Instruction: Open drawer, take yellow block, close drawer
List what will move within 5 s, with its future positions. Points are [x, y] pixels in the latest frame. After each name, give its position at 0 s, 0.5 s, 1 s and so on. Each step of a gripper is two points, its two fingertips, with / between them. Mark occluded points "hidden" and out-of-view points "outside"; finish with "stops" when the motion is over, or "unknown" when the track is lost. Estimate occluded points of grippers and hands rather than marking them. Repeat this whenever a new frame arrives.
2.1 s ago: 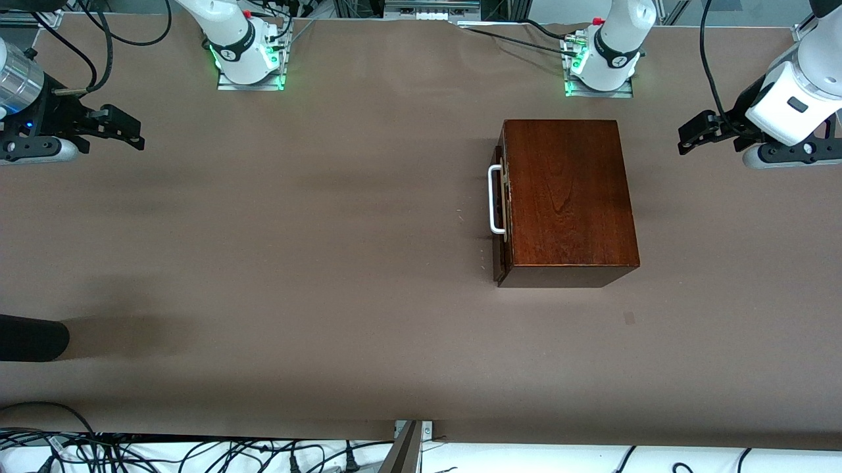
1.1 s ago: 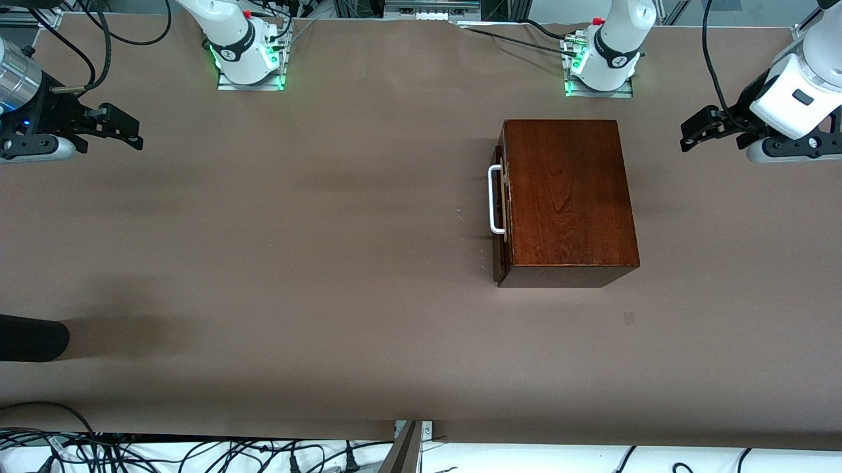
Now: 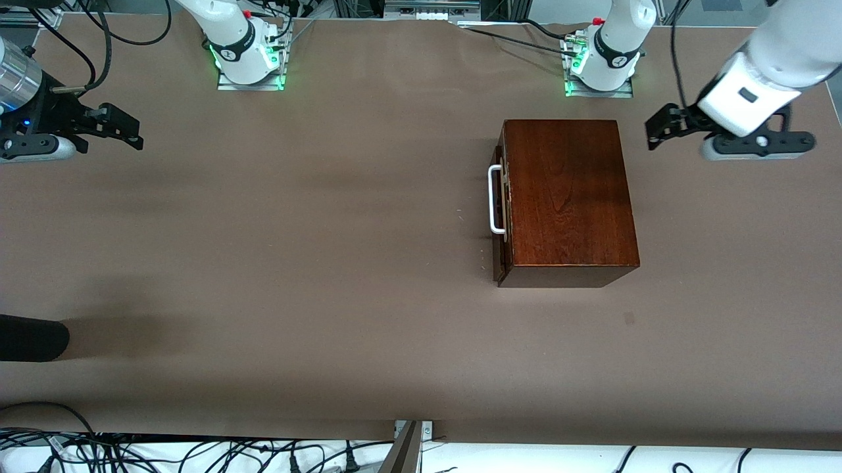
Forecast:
robot's left gripper: [647, 144]/[700, 143] [545, 157]/[592, 150] [463, 163]/[505, 152] [454, 188]/[491, 177] [458, 201]/[495, 192] [454, 206]/[490, 198] stops

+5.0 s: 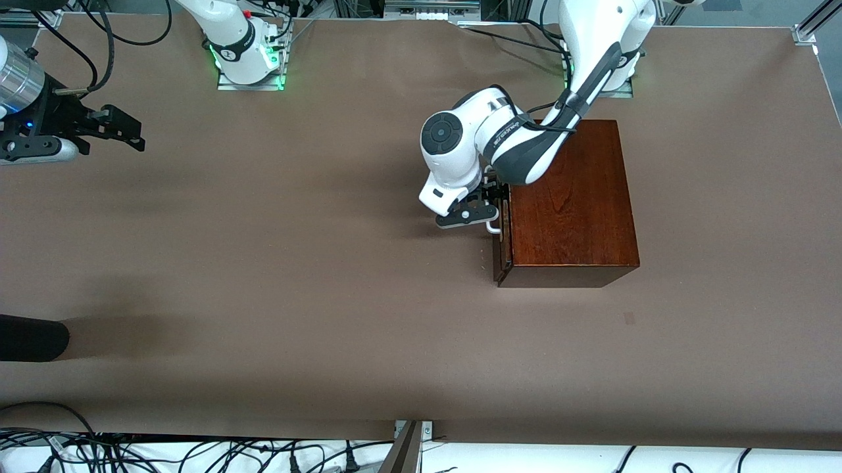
wooden drawer with white handle: [559, 200] [544, 200] [530, 200] [519, 200] [510, 200] [504, 200] [498, 200] [491, 200] stops
yellow block: hidden [507, 198] [500, 198] [490, 197] [482, 198] [475, 198] [469, 198] [460, 197] stops
robot's left gripper: [453, 207]/[489, 201] [438, 201]/[473, 195] [423, 201]/[458, 196] [415, 202]/[451, 196] [406, 202]/[442, 196] [400, 203]/[436, 196] [399, 203]/[434, 196] [388, 201]/[423, 195] [388, 200]/[423, 194] [388, 180]/[425, 173] [417, 170]/[457, 161]
robot's right gripper: [91, 150]/[141, 147] [91, 151]/[141, 148] [93, 153]/[143, 150] [92, 153]/[142, 150] [92, 154]/[142, 151] [90, 156]/[140, 153] [87, 155]/[139, 151] [87, 156]/[139, 153] [90, 159]/[142, 156] [89, 159]/[141, 155] [102, 167]/[152, 164]

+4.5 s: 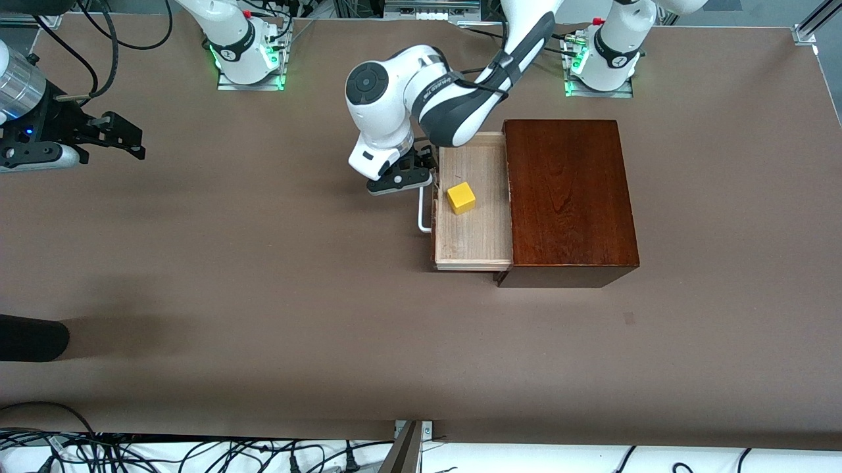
robot's left gripper: [388, 181]/[425, 174] [414, 170]/[454, 162] [512, 163]/[561, 156] [620, 146]/[673, 143] [678, 135]/[730, 133] [675, 137]/[727, 135] [684, 141]/[736, 139] [699, 149]/[752, 146] [697, 156]/[750, 152] stops
robot's right gripper: [89, 159]/[141, 155] [102, 167]/[151, 163] [126, 169]/[173, 169] [188, 159]/[233, 168] [271, 148]/[308, 169] [352, 129]/[382, 158] [411, 129]/[432, 162] [448, 130]/[461, 164] [453, 148]/[463, 182] [458, 160]/[468, 193] [454, 176]/[464, 208]

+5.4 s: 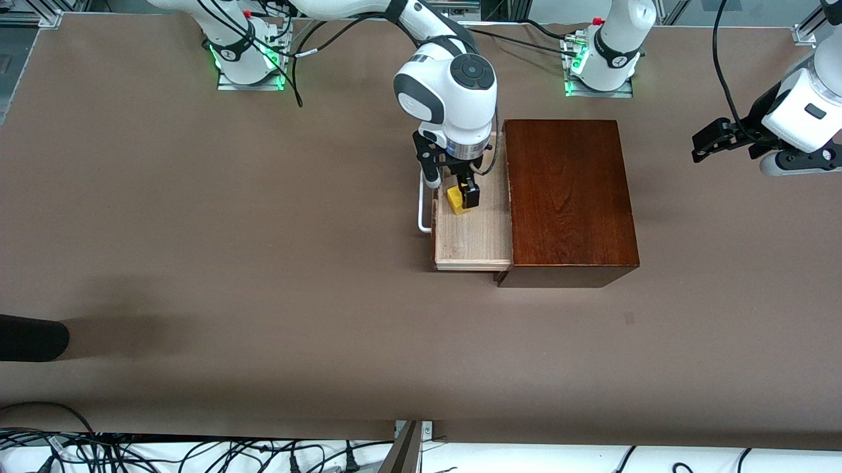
yellow block: [460, 197] [457, 194] [455, 193] [456, 181] [457, 166] [357, 153] [240, 158] [166, 179] [173, 198] [198, 207] [219, 215]
robot's left gripper: [696, 157]/[749, 153] [696, 157]/[749, 153] [696, 157]/[749, 153] [696, 157]/[749, 153] [696, 157]/[749, 153] [696, 157]/[749, 153] [695, 157]/[748, 153] [685, 154]/[739, 152] [650, 145]/[703, 149] [601, 161]/[651, 168] [513, 147]/[559, 138]
robot's right gripper: [455, 175]/[466, 206] [455, 175]/[467, 205] [457, 185]/[464, 203] [458, 184]/[464, 202] [463, 158]/[469, 178] [390, 116]/[406, 136] [226, 148]/[253, 161] [137, 164]/[165, 169] [168, 199]/[193, 198] [192, 211]/[214, 211] [211, 209]/[231, 209]

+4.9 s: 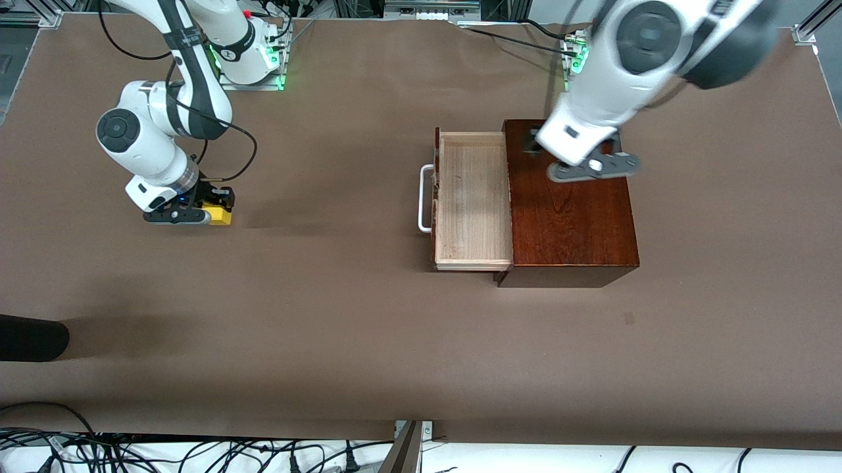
wooden drawer with white handle: [491, 200] [491, 200] [491, 200] [491, 200] [493, 200] [496, 200] [511, 200] [530, 200] [544, 200] [555, 200] [561, 200]
yellow block: [217, 214] [226, 217] [235, 220] [242, 222] stops
robot's left gripper: [535, 152]/[582, 147] [450, 147]/[489, 127] [390, 161]/[417, 134] [394, 175]/[407, 161] [406, 184]/[406, 184] [415, 194]/[415, 194] [429, 194]/[429, 193] [455, 194]/[455, 194] [476, 193]/[476, 192] [482, 193]/[482, 193] [497, 193]/[497, 193]
robot's right gripper: [206, 209]/[227, 209] [223, 216]/[242, 216] [234, 219]/[252, 218] [233, 220]/[252, 218] [224, 220]/[255, 217] [211, 226]/[243, 223] [188, 235]/[223, 230] [154, 231]/[193, 226] [136, 219]/[181, 215] [135, 192]/[181, 194] [120, 145]/[169, 146]

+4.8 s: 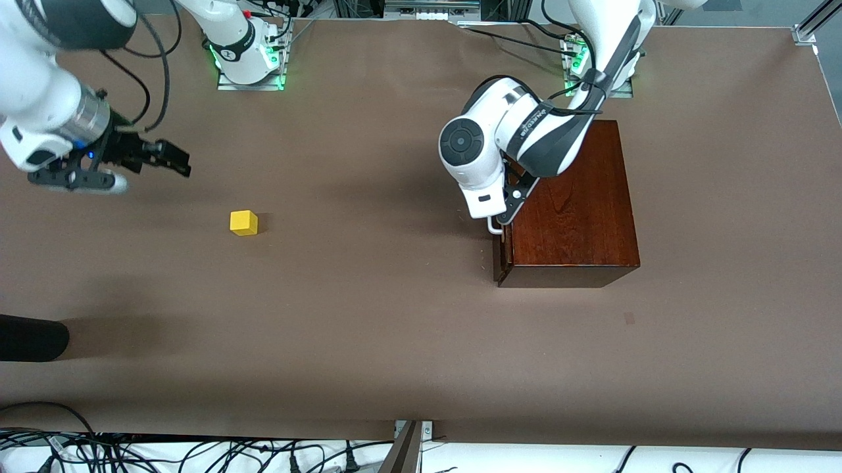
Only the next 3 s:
robot's left gripper: [494, 193]/[495, 193] [494, 191]/[494, 191] [475, 184]/[489, 167] [552, 172]/[592, 147] [660, 156]/[711, 146] [689, 154]/[742, 151] [687, 154]/[740, 151]
robot's right gripper: [141, 168]/[186, 172] [96, 143]/[148, 139] [118, 161]/[168, 157] [100, 165]/[151, 163] [55, 162]/[108, 163] [57, 156]/[109, 157] [65, 149]/[116, 151]

